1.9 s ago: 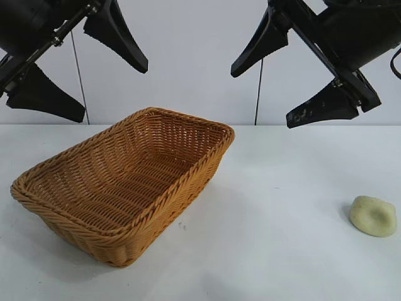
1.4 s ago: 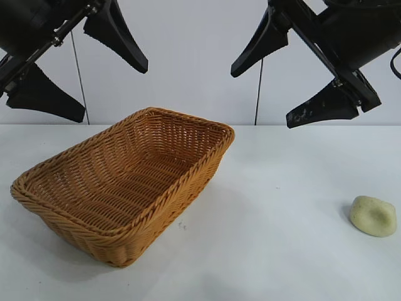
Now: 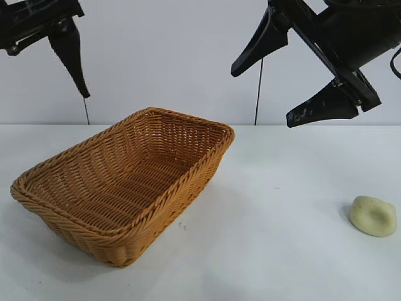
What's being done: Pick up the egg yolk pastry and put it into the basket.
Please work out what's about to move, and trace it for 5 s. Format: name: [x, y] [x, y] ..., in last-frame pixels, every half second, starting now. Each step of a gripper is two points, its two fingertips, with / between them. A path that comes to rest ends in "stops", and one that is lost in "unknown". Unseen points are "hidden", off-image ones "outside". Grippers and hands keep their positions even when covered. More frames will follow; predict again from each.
wicker basket: [124, 183] [124, 183] [124, 183] [133, 178] [143, 173] [152, 168] [163, 172] [173, 177] [180, 185] [183, 189] [183, 190]
left gripper: [88, 97]/[0, 129] [80, 130]/[4, 179] [82, 162]/[9, 230] [79, 167]/[26, 215] [75, 171]/[43, 201] [72, 176]/[60, 187] [77, 167]/[63, 172] [85, 165]/[69, 166] [95, 177]/[79, 176] [105, 152]/[69, 157] [102, 111]/[41, 122]

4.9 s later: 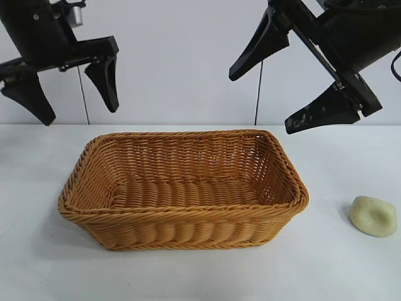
pale yellow egg yolk pastry: [373, 216] [373, 216] [373, 216] [373, 216] [373, 216] [373, 216] [373, 216] [373, 216] [373, 216] [376, 216] [382, 162]
left gripper: [114, 112]/[49, 124] [39, 109]/[0, 114] [15, 104]/[0, 114] outside outside outside outside outside outside outside outside
right gripper: [231, 79]/[287, 130] [231, 80]/[287, 130] [231, 80]/[287, 131] [231, 80]/[287, 131] [231, 80]/[287, 132] [236, 85]/[294, 133] [283, 103]/[344, 134] [352, 142]/[400, 155] [354, 192]/[400, 201] [362, 213]/[397, 213] [376, 163]/[399, 157]

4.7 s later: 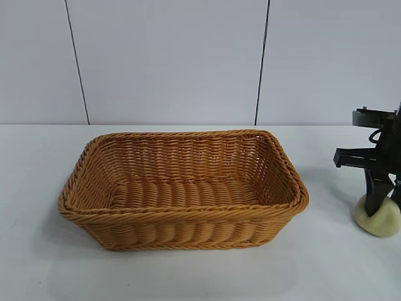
pale yellow egg yolk pastry: [378, 216] [384, 133] [314, 112] [200, 135] [186, 168] [179, 194] stops
right gripper: [370, 215]/[395, 209] [379, 134]/[400, 127] [307, 114]/[333, 105] [194, 138]/[216, 129] [170, 165]/[215, 157] [168, 181]/[231, 174] [236, 149]/[299, 147] [303, 116]/[367, 120] [353, 123]/[398, 128] outside outside

